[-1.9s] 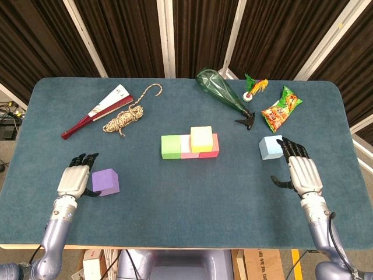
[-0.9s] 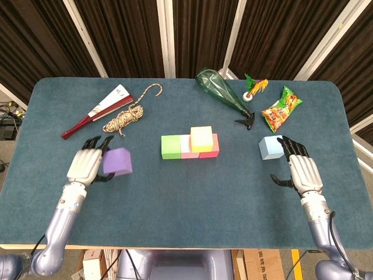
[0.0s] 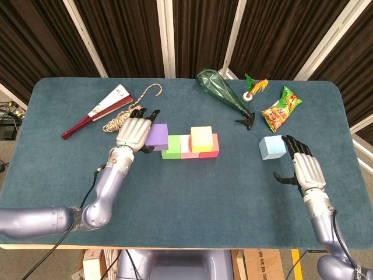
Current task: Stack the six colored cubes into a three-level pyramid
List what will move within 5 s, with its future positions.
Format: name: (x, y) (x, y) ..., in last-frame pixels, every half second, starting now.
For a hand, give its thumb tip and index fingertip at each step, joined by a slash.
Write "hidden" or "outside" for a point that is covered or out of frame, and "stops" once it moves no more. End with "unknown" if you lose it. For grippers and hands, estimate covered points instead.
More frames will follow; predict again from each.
purple cube: (156, 137) (167, 138) (173, 138) (180, 139) stops
left robot hand: (154, 148)/(160, 110) (165, 147)/(171, 111) (170, 147)/(176, 113) (177, 149)/(182, 114) (179, 149)/(185, 114) (179, 148)/(184, 114) (178, 150)/(184, 117) (176, 153)/(182, 116) (158, 150)/(164, 108) (128, 151)/(129, 105) (113, 156)/(111, 108)
right robot hand: (274, 172)/(282, 136) (274, 172)/(283, 136) (274, 173)/(283, 137) (274, 173)/(283, 138) (273, 173)/(282, 138) (273, 173)/(282, 138) (273, 173)/(282, 138) (274, 174)/(283, 139) (277, 176)/(284, 142) (292, 171)/(298, 138) (283, 166)/(284, 133)

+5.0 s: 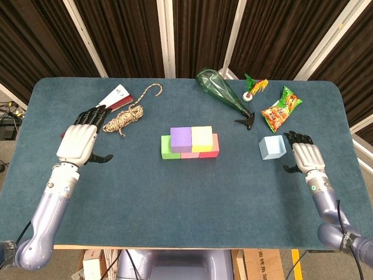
light blue cube: (272, 148) (272, 148) (275, 146) (279, 143) (264, 135) (233, 129) (209, 132) (196, 131) (189, 131) stops
left robot hand: (113, 156)/(111, 108) (104, 154)/(101, 107) (95, 154)/(90, 109) (85, 160)/(76, 114) (67, 170)/(55, 125) (62, 164)/(47, 118) (54, 160)/(35, 114) (54, 160)/(36, 115) (52, 158)/(34, 113) stops
right robot hand: (283, 166)/(284, 133) (275, 161)/(273, 131) (272, 157)/(269, 130) (275, 153)/(276, 130) (262, 147)/(264, 120) (232, 142)/(228, 113) (206, 145)/(202, 115) (192, 143)/(189, 113) (183, 142)/(182, 113) stops

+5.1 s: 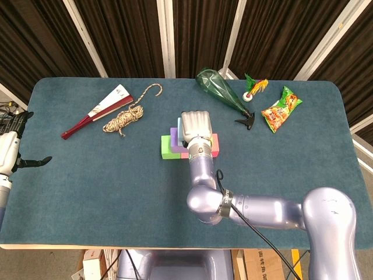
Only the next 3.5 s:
right robot hand: (183, 142)/(182, 113) (183, 141)/(182, 113) (186, 141)/(185, 113) (188, 142)/(186, 113) (189, 143)/(187, 111) (191, 145)/(189, 110) (192, 148)/(189, 113) (210, 143)/(206, 106)

